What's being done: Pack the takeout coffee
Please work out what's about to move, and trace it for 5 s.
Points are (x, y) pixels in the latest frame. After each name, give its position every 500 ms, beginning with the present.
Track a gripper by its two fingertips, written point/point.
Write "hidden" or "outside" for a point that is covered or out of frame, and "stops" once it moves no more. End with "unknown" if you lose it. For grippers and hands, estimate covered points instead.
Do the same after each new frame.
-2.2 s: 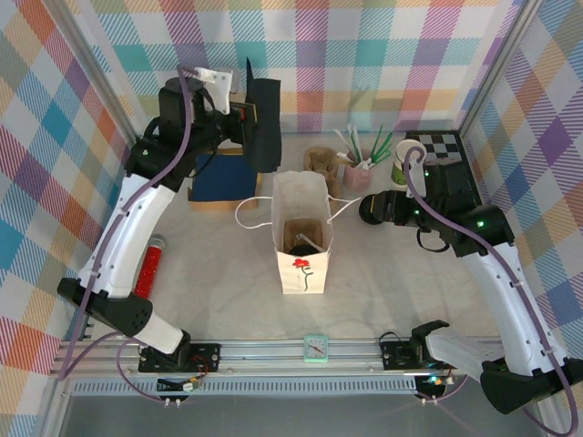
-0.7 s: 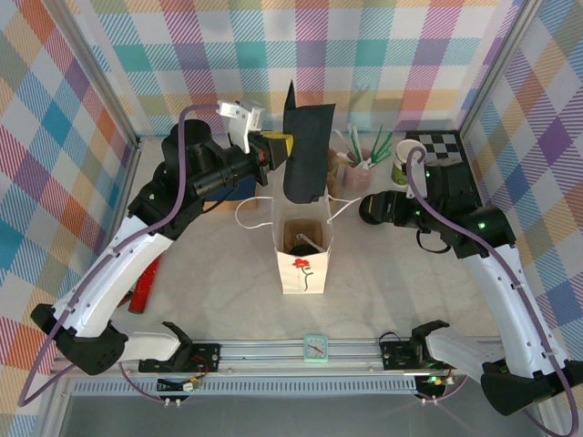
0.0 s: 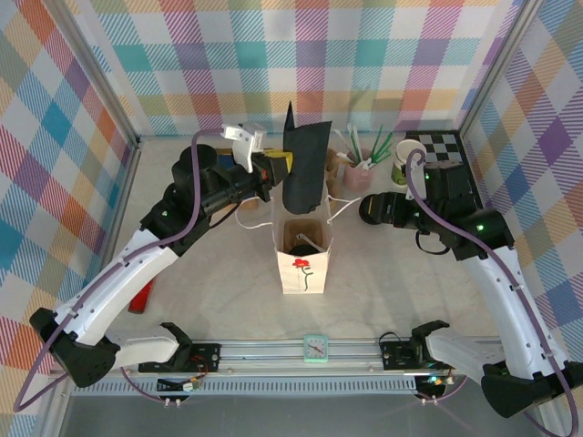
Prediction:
black napkin: (304, 165) (302, 171) (302, 179) (302, 185) (302, 187) (302, 188) (302, 190) (303, 192) (304, 194) (305, 196) (305, 198)
robot's left gripper: (291, 155)/(291, 156) (289, 163)/(289, 163) (287, 169)/(287, 169) (288, 180)/(288, 180) (289, 184)/(289, 184) (287, 187)/(288, 187) (289, 185)/(289, 185) (291, 187)/(291, 187) (293, 189)/(293, 189) (291, 189)/(294, 191) (290, 191)/(295, 194)
robot's right gripper: (374, 204)/(390, 206) (373, 203)/(390, 205) (373, 204)/(389, 206) (372, 204)/(388, 206) (372, 204)/(388, 206) (372, 204)/(388, 206) (372, 204)/(388, 206) (362, 200)/(379, 202) (338, 184)/(355, 183) (320, 181)/(338, 179) (320, 181)/(338, 178)

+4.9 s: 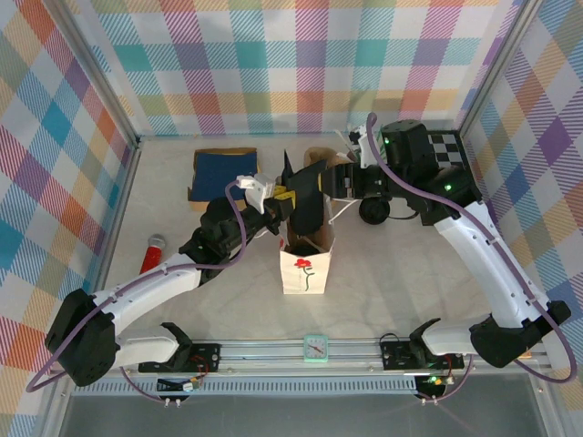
black napkin: (305, 198) (306, 201) (306, 203) (306, 208) (305, 217) (305, 221) stops
robot's left gripper: (291, 190)/(295, 193) (290, 193)/(295, 197) (288, 193)/(296, 198) (287, 193)/(297, 200) (286, 193)/(297, 201) (286, 190)/(298, 199) (284, 184)/(298, 193) (282, 176)/(297, 186) (269, 165)/(290, 177) (248, 168)/(277, 182) (231, 168)/(263, 181)
robot's right gripper: (320, 181)/(338, 178) (320, 181)/(338, 178) (319, 181)/(337, 178) (319, 181)/(337, 178) (319, 181)/(337, 179) (319, 181)/(337, 179) (318, 181)/(336, 179) (318, 182)/(336, 180) (316, 190)/(336, 186) (305, 205)/(325, 198) (303, 212)/(324, 203)

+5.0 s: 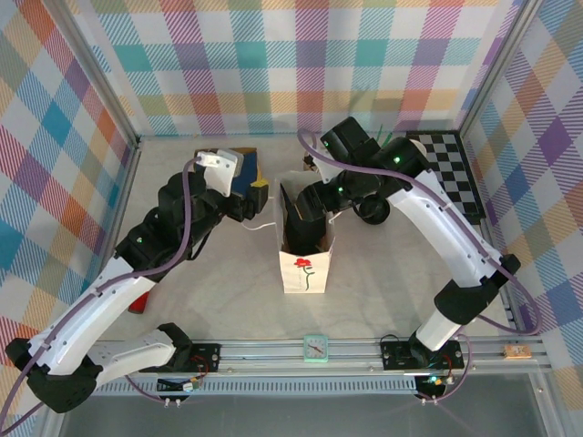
robot's left gripper: (232, 168)/(263, 181) (209, 183)/(244, 194) (178, 199)/(216, 204) (168, 204)/(206, 203) (170, 205)/(211, 204) (169, 209)/(209, 207) (165, 216)/(205, 213) (170, 224)/(208, 220) (171, 228)/(208, 225) (170, 235)/(207, 231) (167, 241)/(203, 236)
robot's right gripper: (303, 212)/(324, 203) (307, 213)/(328, 204) (318, 204)/(342, 192) (355, 188)/(385, 181) (375, 189)/(409, 182) (376, 194)/(415, 184) (381, 199)/(421, 192) (385, 210)/(423, 207) (387, 220)/(423, 219) (386, 229)/(421, 228) (387, 231)/(422, 231)

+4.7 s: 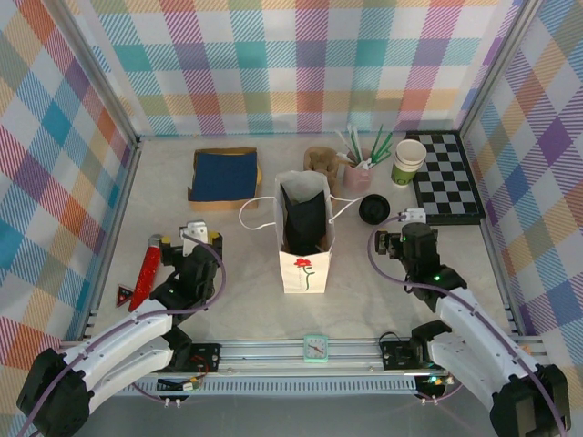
robot's left gripper: (170, 237)/(206, 233) (165, 243)/(201, 237) (158, 249)/(195, 240) (149, 255)/(185, 242) (147, 256)/(183, 243) (148, 255)/(183, 242) (150, 252)/(185, 240) (151, 248)/(186, 236) (152, 245)/(187, 233) (156, 242)/(190, 230) (158, 238)/(192, 227)
robot's right gripper: (385, 231)/(419, 230) (391, 235)/(426, 235) (396, 244)/(431, 245) (399, 245)/(434, 247) (400, 246)/(435, 249) (400, 242)/(435, 246) (399, 239)/(434, 243) (400, 235)/(434, 240) (398, 229)/(431, 234) (397, 223)/(431, 227) (395, 220)/(427, 223)

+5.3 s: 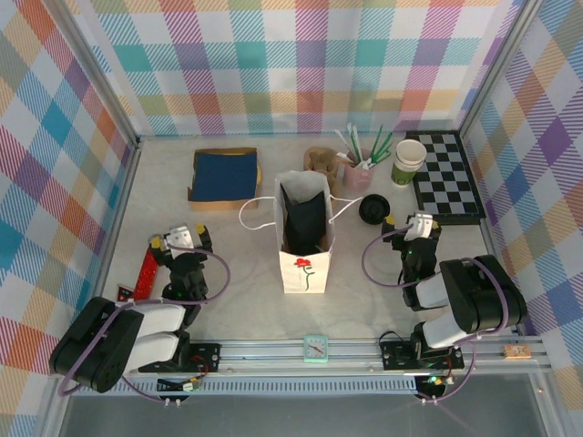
robot's left gripper: (160, 237)/(193, 226) (165, 233)/(198, 223) (170, 227)/(202, 218) (179, 223)/(212, 218) (184, 219)/(217, 217) (185, 215)/(216, 213) stops
robot's right gripper: (394, 217)/(426, 220) (384, 219)/(416, 218) (383, 215)/(414, 214) (386, 207)/(417, 207) stops

